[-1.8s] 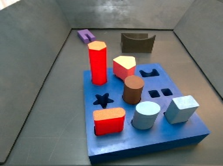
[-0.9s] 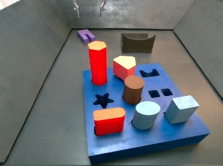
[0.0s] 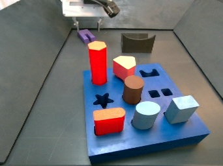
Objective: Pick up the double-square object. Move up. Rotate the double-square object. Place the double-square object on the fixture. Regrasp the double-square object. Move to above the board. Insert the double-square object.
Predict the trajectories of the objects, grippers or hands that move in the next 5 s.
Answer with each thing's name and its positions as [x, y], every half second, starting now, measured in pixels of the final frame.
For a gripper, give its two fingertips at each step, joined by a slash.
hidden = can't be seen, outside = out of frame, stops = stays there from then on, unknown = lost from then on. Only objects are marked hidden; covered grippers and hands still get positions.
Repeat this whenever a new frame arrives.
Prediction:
purple double-square block: [86, 36] [88, 36] [89, 35] [89, 35] [89, 34] [89, 33] [89, 29] [90, 25] [91, 24] [93, 24] [95, 24]
gripper: [98, 31]/[80, 32] [99, 37]/[82, 38] [96, 39]/[86, 40] [95, 39]/[87, 40] [94, 39]/[86, 40] [94, 36]/[86, 37] [93, 28]/[85, 28] [96, 28]/[87, 28] [95, 28]/[87, 27] [95, 28]/[87, 27] [94, 29]/[88, 26]

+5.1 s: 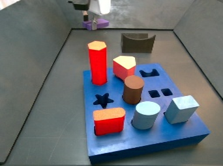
purple double-square block: [95, 24] [97, 25] [97, 26] [98, 27] [97, 27] [95, 29] [92, 30] [90, 32] [89, 36] [90, 42] [91, 43]
gripper: [93, 29]/[88, 26] [92, 29]/[90, 26] [90, 29]/[91, 26] [89, 29]/[93, 26] [88, 28]/[94, 26] [87, 28]/[95, 27] [86, 27]/[95, 27] [86, 28]/[95, 29] [87, 37]/[95, 38] [83, 40]/[101, 40] [82, 31]/[101, 31]

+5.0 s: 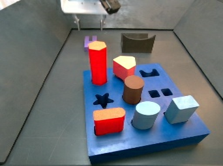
gripper: [82, 31]/[101, 31] [80, 21]/[100, 21] [80, 24]/[99, 22] [82, 25]/[97, 21] [85, 26]/[95, 20] [88, 27]/[92, 20] [92, 27]/[89, 20] [95, 26]/[85, 20] [98, 25]/[83, 21] [99, 24]/[81, 22] [100, 24]/[80, 23]

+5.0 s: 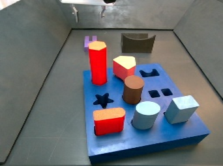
purple double-square block: [91, 43] [91, 43] [91, 43] [89, 43] [88, 36] [87, 27] [86, 17] [85, 3] [93, 10] [104, 23] [116, 26]
gripper: [100, 24]/[80, 23] [99, 32]/[80, 30] [100, 40]/[82, 38] [95, 42]/[87, 42] [95, 35]/[87, 34] [95, 27]/[86, 26] [94, 16]/[85, 16] [93, 3]/[83, 3] [101, 10]/[91, 11] [111, 22]/[101, 22] [122, 30]/[112, 30]

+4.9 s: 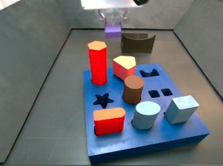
purple double-square block: [113, 30] [127, 12] [138, 1] [140, 4] [140, 16] [140, 30] [139, 39] stops
gripper: [119, 28]/[110, 29] [132, 19]/[122, 19] [141, 2]/[131, 2] [145, 4]/[134, 4] [143, 24]/[133, 24] [142, 38]/[133, 38] [149, 36]/[129, 36] [152, 23]/[131, 23] [155, 13]/[132, 13] [160, 0]/outside [159, 1]/outside

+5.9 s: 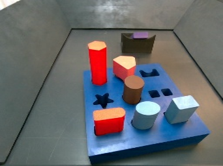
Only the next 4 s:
purple double-square block: [139, 39] [139, 39] [139, 39] [139, 39] [139, 39] [139, 39] [139, 38] [141, 22] [147, 4]
gripper: outside outside outside [153, 1]/outside [149, 17]/[127, 17] [147, 31]/[127, 31] [143, 37]/[131, 37] [146, 25]/[137, 25] [152, 5]/[141, 5]

